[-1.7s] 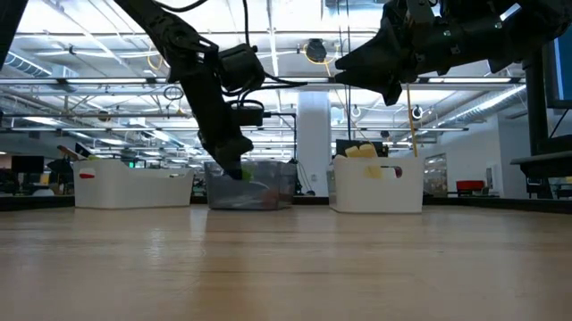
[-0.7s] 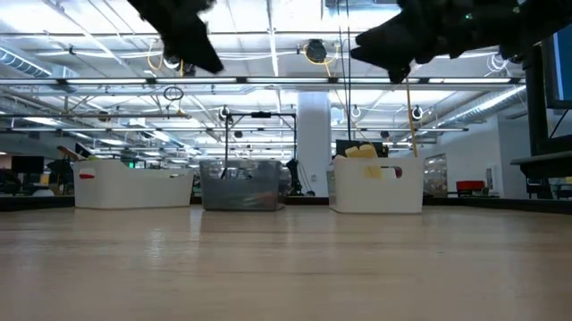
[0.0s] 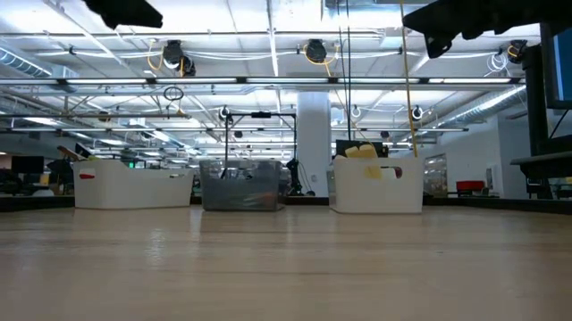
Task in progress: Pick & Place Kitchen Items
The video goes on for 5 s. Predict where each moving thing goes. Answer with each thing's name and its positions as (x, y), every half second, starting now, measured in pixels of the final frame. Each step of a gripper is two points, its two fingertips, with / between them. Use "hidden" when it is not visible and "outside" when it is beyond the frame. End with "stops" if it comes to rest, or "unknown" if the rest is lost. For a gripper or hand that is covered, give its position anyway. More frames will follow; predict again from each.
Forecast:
robot's left gripper: (166, 24)/(165, 19) (146, 38)/(144, 32) (139, 51)/(135, 45) (144, 68)/(140, 63) (147, 78)/(142, 74) (145, 72)/(138, 67) stops
robot's right gripper: (404, 16)/(404, 17) (427, 12)/(427, 12) (447, 43)/(447, 44) (463, 54)/(463, 54) (464, 55)/(463, 55) (465, 68)/(464, 69) (473, 64)/(472, 64) (464, 61)/(464, 61) stops

